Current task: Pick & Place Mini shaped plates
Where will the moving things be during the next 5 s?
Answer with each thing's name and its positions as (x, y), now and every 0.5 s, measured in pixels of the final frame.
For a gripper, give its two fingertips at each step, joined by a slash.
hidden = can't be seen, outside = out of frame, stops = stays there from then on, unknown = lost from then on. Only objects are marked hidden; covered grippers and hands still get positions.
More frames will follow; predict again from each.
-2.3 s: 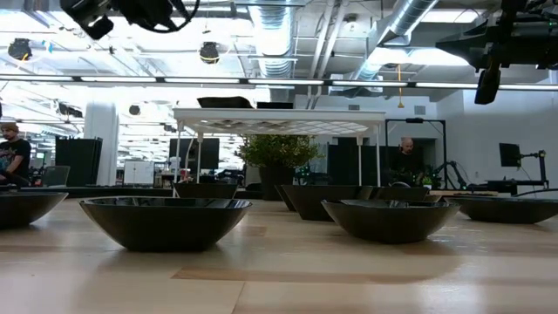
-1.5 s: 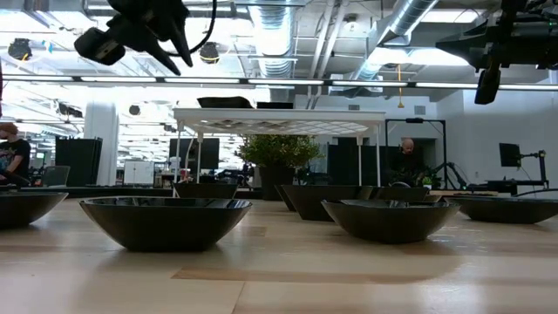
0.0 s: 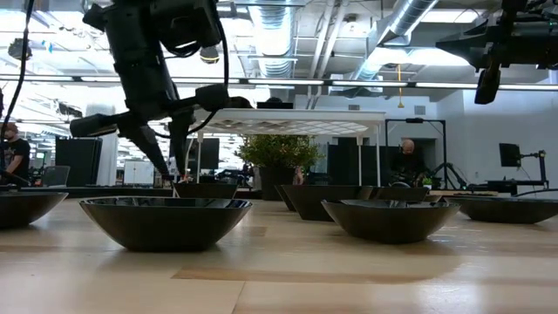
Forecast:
small black square plate: (206, 193) (208, 193) (210, 194) (211, 174) (212, 154) (208, 48) (216, 31) (225, 36) (231, 70) (233, 89) (232, 93)
robot's left gripper: (177, 218)/(188, 215) (177, 226)/(189, 223) (184, 231)/(195, 227) (190, 242)/(195, 240) (190, 204)/(190, 204) (189, 111)/(189, 110) (206, 82)/(206, 82) (216, 77)/(216, 77) (218, 114)/(218, 114) (218, 129)/(218, 129) (212, 132)/(212, 132)

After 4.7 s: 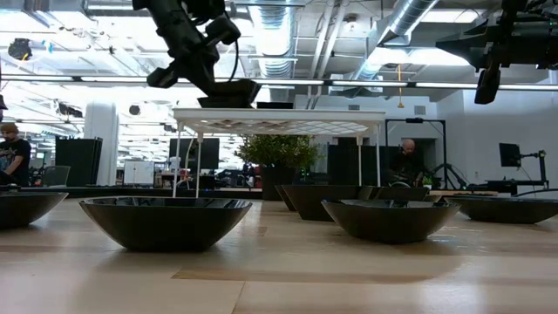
small black square plate: (234, 92) (231, 94) (228, 99) stops
small black square plate: (328, 202) (328, 202) (328, 202) (328, 202) (328, 202) (328, 202) (328, 202) (328, 202) (328, 202) (328, 202) (344, 203)
robot's left gripper: (217, 130)/(217, 130) (211, 132)/(211, 132) (210, 133)/(213, 131) (200, 101)/(206, 95) (180, 63)/(188, 55) (215, 85)/(225, 75) (296, 139)/(307, 127) (296, 202)/(308, 193) (295, 207)/(306, 200) (294, 215)/(305, 209) (294, 243)/(306, 236)

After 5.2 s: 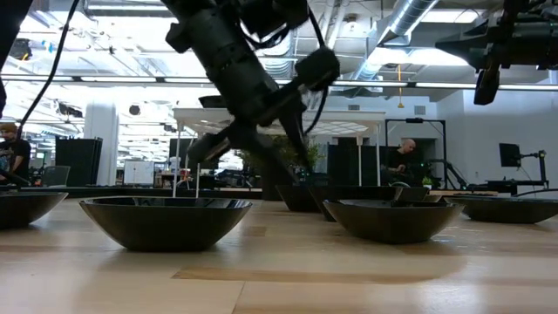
small black square plate: (354, 203) (354, 203) (354, 203) (354, 203) (347, 203) (323, 156) (248, 55) (242, 70) (237, 86) (235, 95) (233, 99)
robot's left gripper: (297, 227)/(309, 219) (305, 210)/(316, 202) (309, 217)/(320, 209) (309, 229)/(321, 221) (310, 246)/(320, 240) (296, 216)/(296, 216) (212, 89)/(212, 89) (207, 94)/(207, 94) (216, 111)/(216, 111) (218, 125)/(218, 125) (217, 126)/(218, 125)

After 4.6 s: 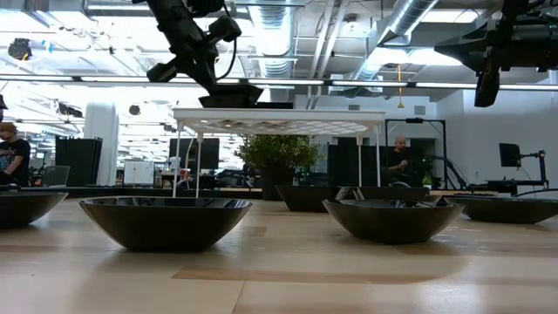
small black square plate: (392, 200) (392, 200) (392, 200) (392, 200) (392, 200) (392, 200) (392, 200) (392, 200) (392, 200) (392, 199) (390, 178)
robot's left gripper: (218, 126)/(218, 126) (216, 127)/(218, 126) (208, 114)/(214, 109) (189, 78)/(194, 73) (164, 95)/(169, 90) (157, 91)/(160, 86) (157, 89)/(161, 85) stops
robot's right gripper: (434, 50)/(434, 50) (434, 50)/(434, 50) (434, 49)/(434, 49) (436, 36)/(436, 36) (422, 34)/(422, 34) (422, 88)/(422, 88) (414, 143)/(415, 143) (402, 176)/(421, 182) (403, 195)/(417, 198) (407, 201)/(413, 202) (405, 175)/(405, 175)

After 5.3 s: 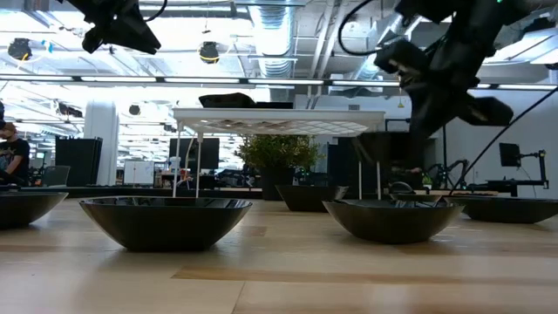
small black square plate: (389, 149) (377, 91) (344, 41) (327, 24) (290, 33) (257, 36) (250, 32) (249, 32) (249, 28) (246, 15) (244, 12)
robot's left gripper: (160, 85)/(163, 81) (161, 83)/(164, 79) (163, 81)/(167, 76) (178, 70)/(181, 64) (201, 61)/(207, 47) (210, 71)/(219, 62) (213, 57)/(222, 48) (216, 57)/(225, 49) (221, 54)/(229, 46) (220, 52)/(227, 45) (223, 45)/(228, 38)
robot's right gripper: (407, 145)/(407, 146) (406, 102)/(406, 102) (361, 53)/(361, 53) (342, 31)/(342, 31) (309, 45)/(309, 45) (276, 32)/(276, 32) (263, 27)/(263, 27) (269, 27)/(269, 27) (269, 20)/(269, 20) (265, 3)/(265, 3) (261, 4)/(261, 4)

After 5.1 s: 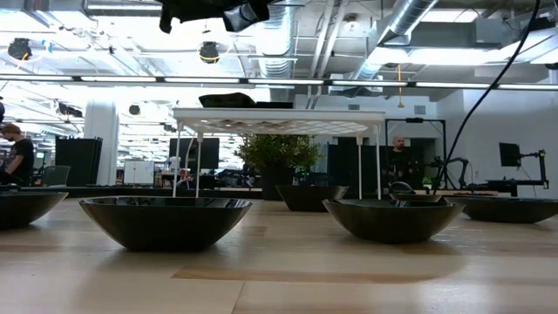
small black square plate: (244, 12) (240, 10) (226, 29) (219, 49) (231, 60) (233, 76) (230, 87) (229, 95) (227, 100) stops
robot's left gripper: (223, 44)/(227, 39) (225, 42)/(225, 42) (216, 61)/(216, 61) (207, 79)/(207, 79) (226, 94)/(226, 94) (221, 113)/(221, 113) (221, 126)/(221, 126) (220, 128)/(223, 126) (205, 96)/(211, 89) (188, 48)/(192, 41) (175, 53)/(178, 46)
robot's right gripper: (261, 3)/(261, 3) (256, 1)/(259, 1) outside (298, 5)/outside (366, 25)/(375, 20) (389, 45)/(398, 42) (386, 46)/(395, 42) (384, 45)/(393, 42) (381, 47)/(390, 45) (366, 54)/(374, 61) (364, 60)/(378, 71)

